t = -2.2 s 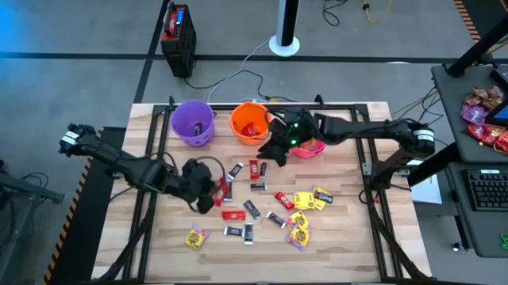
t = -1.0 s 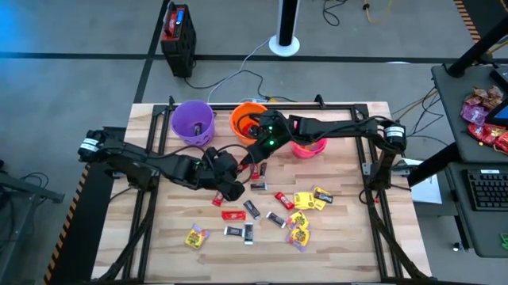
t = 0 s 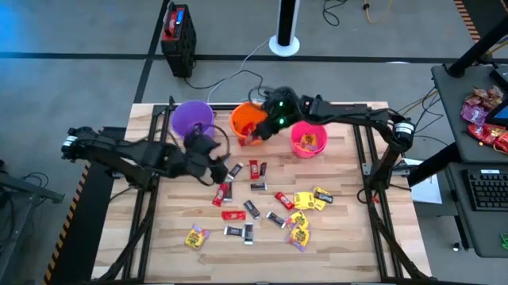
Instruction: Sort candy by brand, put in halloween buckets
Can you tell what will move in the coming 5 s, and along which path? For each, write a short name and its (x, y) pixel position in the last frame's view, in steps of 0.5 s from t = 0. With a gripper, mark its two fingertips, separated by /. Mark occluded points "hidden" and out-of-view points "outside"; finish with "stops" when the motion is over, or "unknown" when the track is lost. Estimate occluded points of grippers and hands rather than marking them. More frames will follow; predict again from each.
yellow and purple candy packet: (196, 237) (196, 237) (196, 237) (196, 237) (196, 237) (196, 237) hidden hidden hidden hidden (239, 142)
robot's left gripper: (221, 144)/(229, 153) (209, 146)/(218, 153) (212, 175)/(221, 181) (214, 189)/(223, 195) (205, 212)/(213, 220) (191, 224)/(200, 232) (195, 229)/(200, 233) (203, 218)/(203, 218) (210, 186)/(210, 186) (219, 144)/(219, 144) (234, 135)/(234, 135)
robot's right gripper: (252, 133)/(252, 133) (258, 115)/(260, 113) (265, 117)/(268, 114) (264, 120)/(267, 116) (271, 124)/(274, 120) (271, 123)/(274, 119) (270, 123)/(274, 119) (270, 122)/(274, 119) (259, 152)/(259, 147) (244, 153)/(244, 146) (242, 148)/(243, 142)

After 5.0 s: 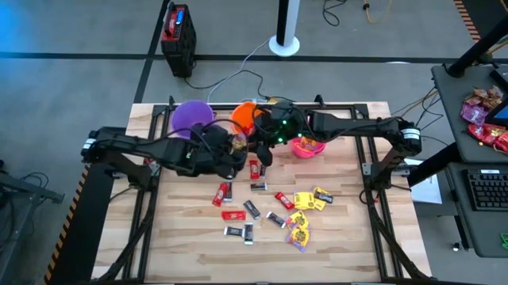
yellow and purple candy packet: (239, 142) (245, 140) (274, 142) (304, 143) hidden (306, 142) stops
red KitKat bar: (284, 200) (284, 200) (284, 200) (284, 200) (284, 200) (284, 200) (285, 201) (285, 196) (272, 158) (260, 121) (255, 116)
robot's left gripper: (233, 135)/(233, 135) (230, 133)/(234, 136) (214, 135)/(220, 139) (210, 134)/(215, 138) (206, 138)/(211, 142) (205, 139)/(209, 143) (193, 134)/(197, 139) (176, 121)/(181, 125) (176, 121)/(180, 125) (203, 147)/(207, 150) (222, 163)/(225, 167)
robot's right gripper: (242, 148)/(243, 142) (250, 143)/(250, 142) (311, 123)/(311, 123) (310, 129)/(315, 126) (295, 158)/(300, 152) (288, 191)/(290, 184) (281, 202)/(284, 195) (282, 202)/(283, 200) (259, 160)/(260, 159) (253, 108)/(254, 107) (255, 117)/(260, 113)

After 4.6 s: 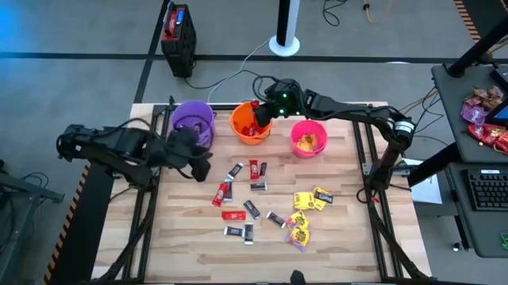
red KitKat bar: (256, 111) (255, 117) (253, 124) (252, 129) stops
robot's left gripper: (209, 151)/(213, 155) (232, 177)/(233, 182) (245, 206)/(244, 208) (252, 206)/(251, 208) (255, 202)/(250, 210) (253, 206)/(249, 211) (248, 206)/(248, 206) (245, 191)/(245, 191) (196, 116)/(196, 116) (190, 113)/(191, 113) (190, 114)/(193, 117)
robot's right gripper: (253, 110)/(255, 108) (263, 120)/(267, 115) (291, 126)/(295, 119) (293, 134)/(298, 128) (291, 135)/(297, 130) (291, 134)/(296, 129) (291, 134)/(296, 129) (291, 133)/(297, 128) (291, 133)/(296, 128) (291, 133)/(296, 128) (296, 148)/(302, 145)

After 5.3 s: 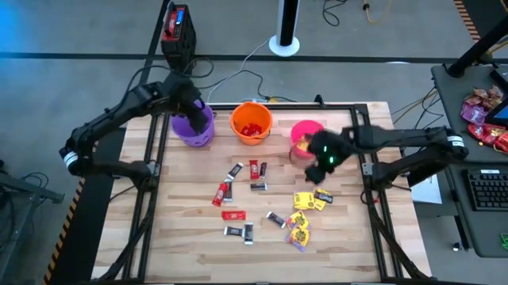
yellow candy packet: (304, 200) (304, 200) (301, 201) (297, 191) (296, 167) (295, 143) (299, 140) (305, 141) (312, 142) stops
robot's left gripper: (200, 110)/(203, 113) (217, 113)/(219, 118) (221, 122)/(222, 127) (225, 124)/(227, 129) (227, 125)/(228, 130) (228, 124)/(229, 128) (223, 133)/(224, 137) (209, 166)/(212, 169) (215, 185)/(220, 188) (216, 190)/(225, 196) (221, 193)/(226, 197)
robot's right gripper: (306, 181)/(311, 177) (304, 200)/(306, 191) (304, 203)/(306, 195) (299, 200)/(299, 200) (295, 182)/(295, 181) (296, 148)/(296, 148) (312, 130)/(312, 130) (310, 134)/(312, 133) (305, 132)/(311, 127) stops

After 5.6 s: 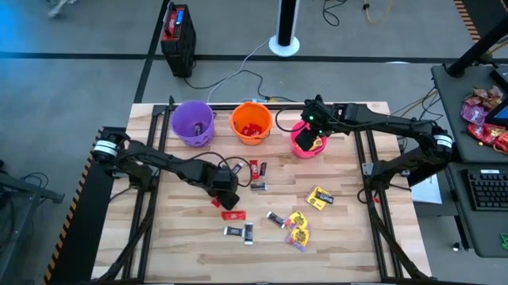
red KitKat bar: (220, 196) (233, 180) (251, 143) (255, 116) (252, 128) stops
brown Hershey's bar: hidden hidden (231, 192) (231, 192) (231, 192) (231, 192) (231, 192) (231, 192) (231, 192) (230, 192) (226, 181)
robot's left gripper: (224, 194)/(226, 196) (233, 187)/(235, 189) (252, 128)/(254, 130) (254, 112)/(255, 114) (249, 116)/(252, 119) (239, 128)/(244, 132) (234, 169)/(243, 172) (226, 185)/(237, 189) (227, 187)/(236, 190) (228, 188)/(232, 189) (229, 191)/(231, 192)

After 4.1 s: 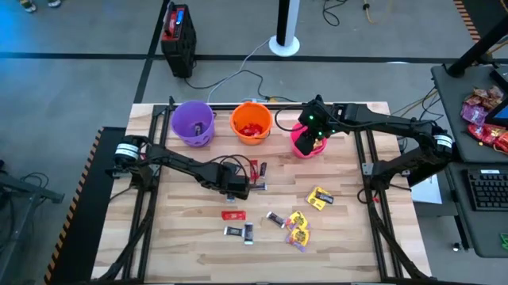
brown Hershey's bar: (231, 192) (230, 192) (225, 178) (219, 164) (197, 129) (190, 122) (191, 125) (193, 126) (198, 129) stops
robot's left gripper: (226, 187)/(235, 190) (229, 188)/(232, 190) (227, 190)/(229, 191) (219, 171)/(219, 171) (181, 120)/(181, 120) (190, 115)/(190, 115) (189, 116)/(189, 116) (186, 113)/(189, 115) (194, 102)/(199, 106) (200, 95)/(204, 100) (201, 97)/(205, 101)
robot's right gripper: (299, 139)/(304, 133) (299, 139)/(304, 133) (299, 140)/(304, 134) (297, 138)/(302, 132) (294, 136)/(299, 130) (294, 135)/(300, 130) (294, 134)/(300, 131) (294, 136)/(301, 133) (312, 184)/(319, 180) (325, 201)/(331, 195) (323, 203)/(327, 197)

